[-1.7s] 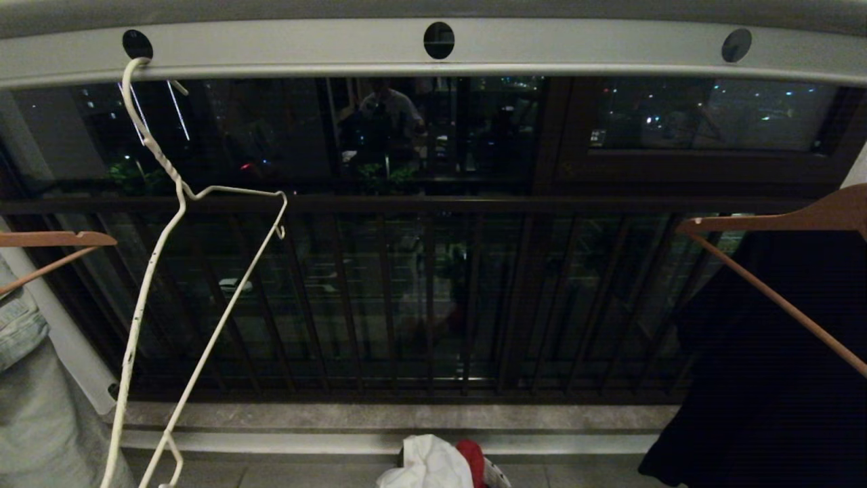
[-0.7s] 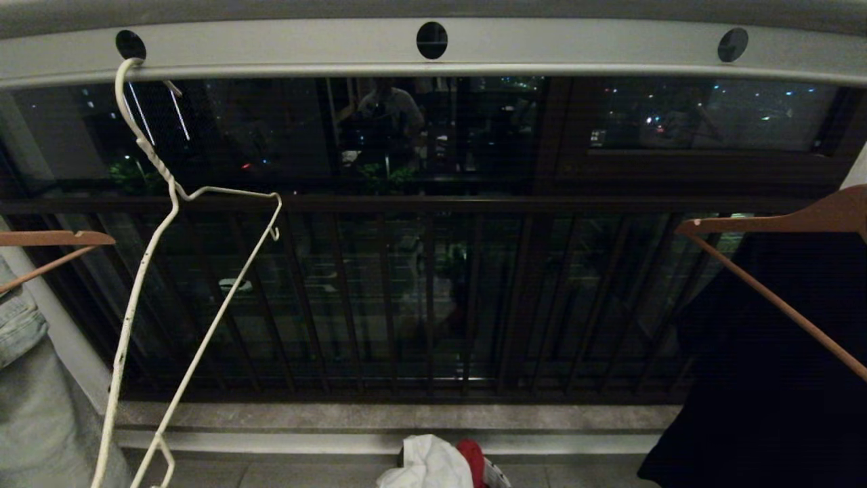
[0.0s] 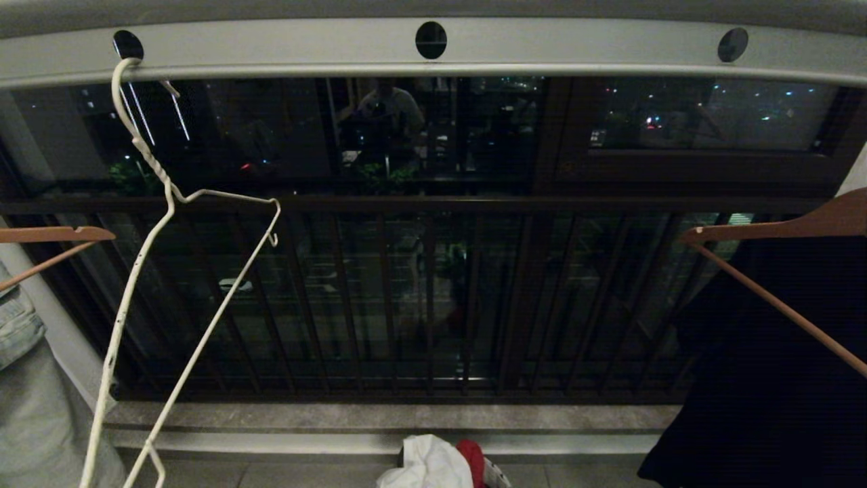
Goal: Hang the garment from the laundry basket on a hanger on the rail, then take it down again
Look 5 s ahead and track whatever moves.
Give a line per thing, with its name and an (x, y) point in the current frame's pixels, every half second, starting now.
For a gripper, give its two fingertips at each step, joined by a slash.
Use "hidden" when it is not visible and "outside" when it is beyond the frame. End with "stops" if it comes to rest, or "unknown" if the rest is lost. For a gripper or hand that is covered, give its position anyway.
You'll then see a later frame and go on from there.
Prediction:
white wire hanger: (172, 278) (180, 276) (187, 273) (189, 271) (178, 276) (182, 272) (194, 270) (207, 269) (215, 268) (196, 269) (148, 256)
robot's left gripper: outside outside outside (6, 347)/(7, 348) (67, 279)/(78, 266) (54, 281)/(118, 259) (146, 276)/(236, 264) (161, 288)/(261, 284) (165, 279)/(267, 276) (186, 277)/(239, 275) (177, 271)/(185, 271)

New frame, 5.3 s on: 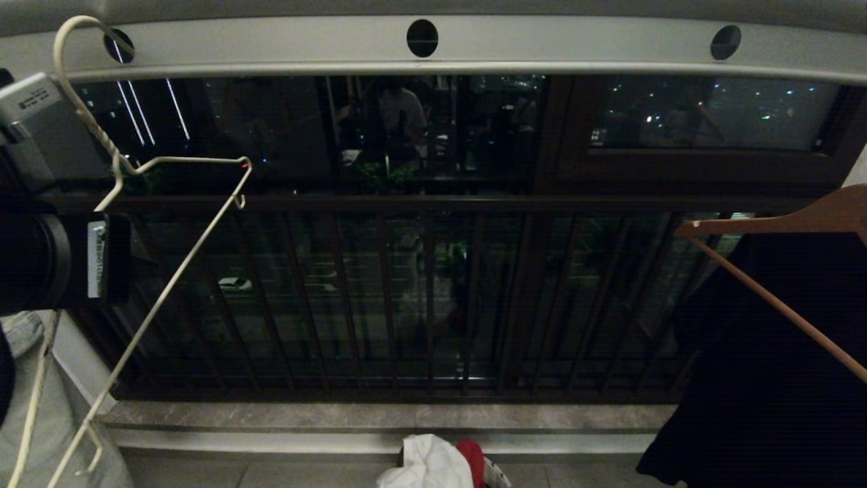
white wire hanger: (119, 241) (95, 223) (71, 204) (72, 225) (91, 273) (137, 320) (237, 335) (298, 359) (319, 374) (322, 379) (325, 384)
robot's left gripper: (156, 266)/(163, 265) (125, 243)/(133, 242) (95, 220)/(104, 219) (72, 217)/(80, 216) (76, 302)/(82, 302) (131, 400)/(136, 404) (231, 418)/(235, 423) (281, 410)/(285, 414) (289, 427)/(293, 432) (290, 430)/(294, 435) (291, 436)/(294, 441)

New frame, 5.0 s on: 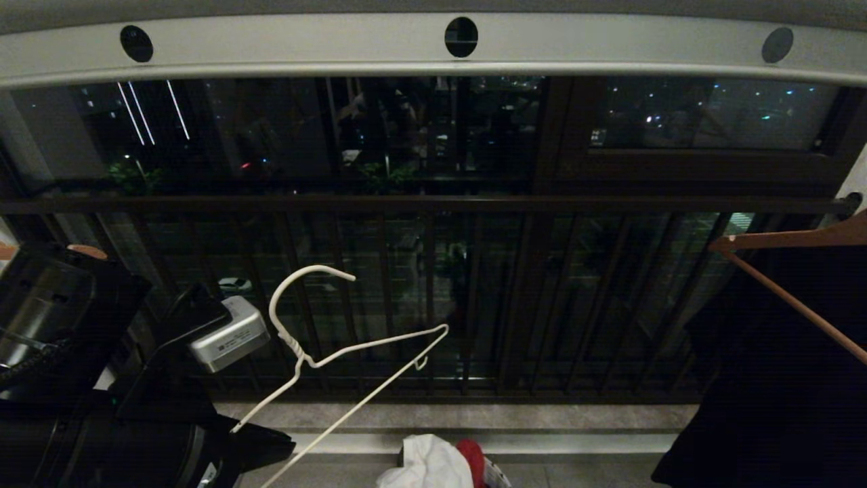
white printed T-shirt: (425, 477) (425, 477) (425, 476) (425, 474) (424, 471) (424, 469) (423, 465) (421, 457) (420, 448) (419, 438) (417, 428)

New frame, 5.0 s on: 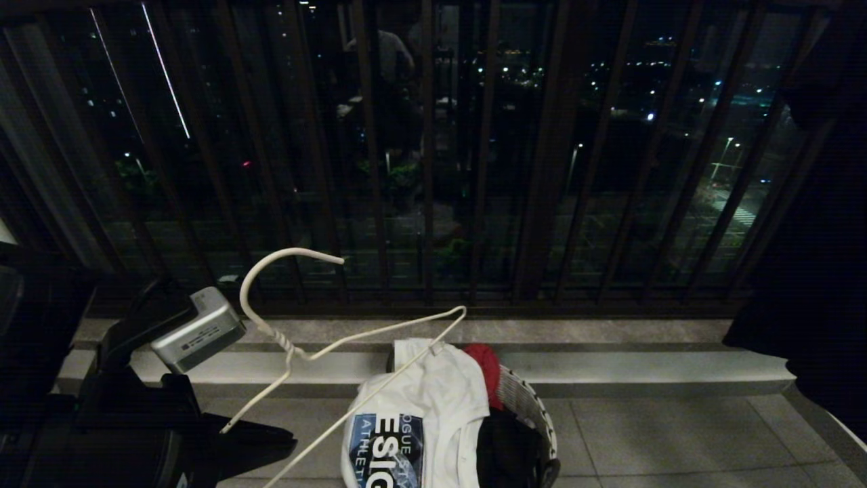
white wire hanger: (316, 374) (313, 376) (312, 375) (309, 373) (308, 371) (304, 369) (301, 366) (295, 360) (283, 345) (271, 326) (252, 307)
white printed T-shirt: (417, 428) (417, 426) (417, 426) (417, 420) (416, 412) (414, 403) (413, 395) (412, 388) stops
robot's left gripper: (292, 433)/(295, 438) (291, 435)/(294, 440) (289, 436)/(292, 441) (288, 433)/(292, 439) (288, 433)/(291, 439) (286, 433)/(289, 438) (283, 429)/(286, 434) (282, 430)/(285, 436) (276, 409)/(280, 415) (273, 399)/(276, 404) (259, 381)/(262, 386)

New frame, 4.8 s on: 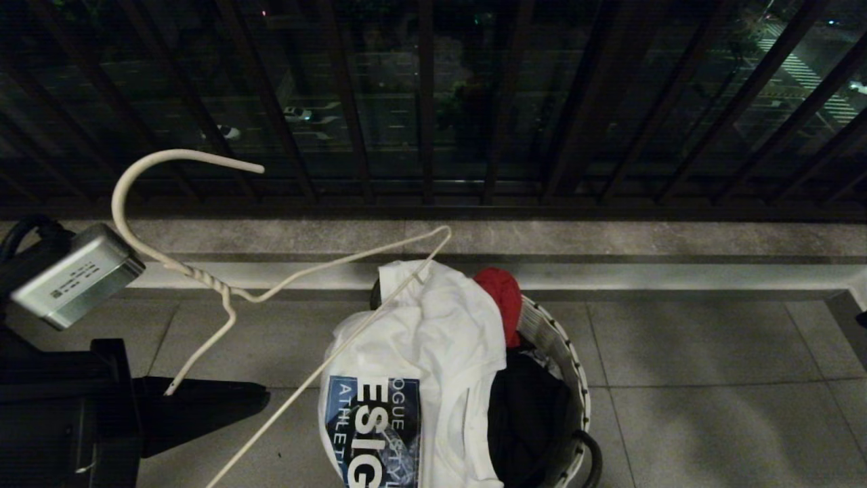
white wire hanger: (260, 319) (240, 291) (202, 268) (222, 277) (238, 285) (252, 292) (251, 292) (244, 290) (232, 286) (218, 282) (212, 281)
robot's left gripper: (264, 391)/(267, 396) (250, 364)/(253, 369) (220, 345)/(224, 349) (232, 356)/(236, 359) (253, 362)/(257, 366) (260, 366)/(264, 369) (259, 367)/(263, 371) (260, 370)/(264, 374) (243, 364)/(247, 368) (234, 363)/(238, 367) (229, 365)/(232, 370)
robot's right gripper: outside (838, 439)/(840, 439) (648, 371)/(649, 370) (562, 379)/(563, 378) (528, 386)/(548, 372) (501, 380)/(538, 348) (490, 372)/(534, 337) (488, 378)/(534, 340) (478, 352)/(528, 318) (462, 325)/(521, 295) (438, 331)/(501, 302)

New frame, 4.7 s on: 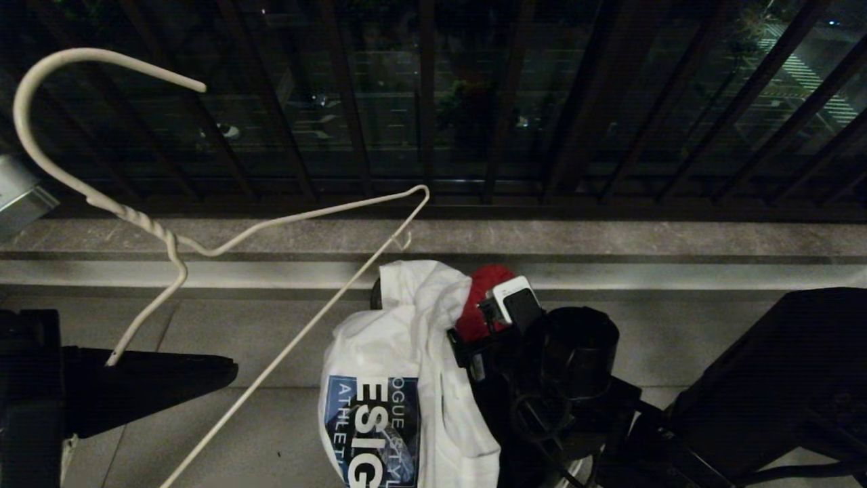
white wire hanger: (213, 281) (211, 282) (210, 283) (208, 283) (205, 282) (200, 280) (191, 277) (189, 276) (200, 283) (204, 289) (209, 299)
robot's left gripper: (231, 364)/(234, 368) (227, 365)/(231, 370) (228, 367)/(231, 372) (226, 366)/(230, 371) (226, 367)/(229, 372) (221, 367)/(224, 372) (211, 365)/(215, 370) (211, 365)/(215, 370) (220, 369)/(224, 374) (224, 374)/(227, 379) (227, 383)/(230, 389)
robot's right gripper: (444, 327)/(507, 298) (442, 337)/(503, 306) (447, 321)/(508, 293) (447, 313)/(509, 287) (440, 331)/(499, 302) (435, 332)/(493, 303) (431, 312)/(492, 285) (440, 310)/(482, 291) (467, 293)/(468, 292) stops

